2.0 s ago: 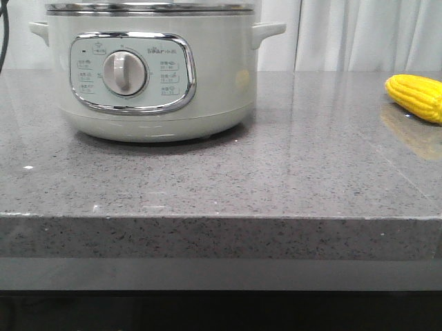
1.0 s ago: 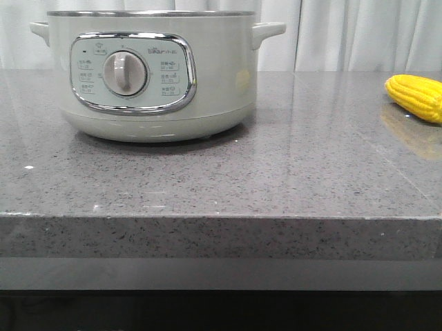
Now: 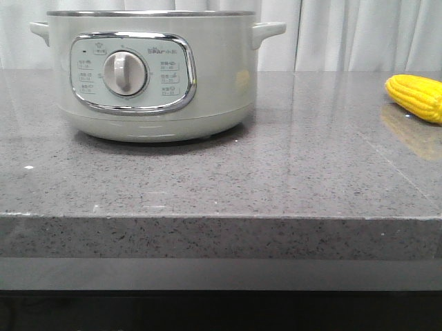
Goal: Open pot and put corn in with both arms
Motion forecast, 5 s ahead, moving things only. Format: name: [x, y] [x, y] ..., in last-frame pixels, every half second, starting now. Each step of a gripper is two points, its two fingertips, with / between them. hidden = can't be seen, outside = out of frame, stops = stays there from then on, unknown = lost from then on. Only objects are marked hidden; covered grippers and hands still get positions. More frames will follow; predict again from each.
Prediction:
yellow corn cob: [420, 98] [420, 98] [420, 98] [420, 98] [421, 99] [418, 55] hidden hidden hidden [175, 5] hidden
robot's right gripper: outside outside outside [421, 63]/outside [404, 92]/[439, 94] [408, 64]/[438, 67] outside outside outside [163, 5]/[191, 13] [159, 2]/[197, 13]

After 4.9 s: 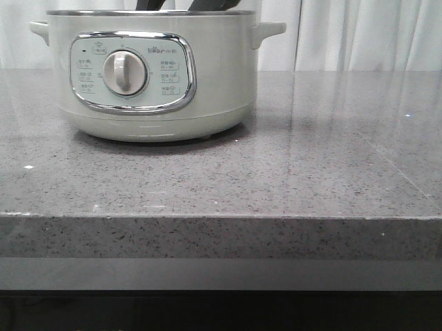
glass pot lid with steel rim: hidden hidden hidden hidden hidden hidden hidden [136, 1] [138, 0] [148, 2] [150, 5]
robot's right gripper: [158, 7]/[196, 18] outside outside outside stops

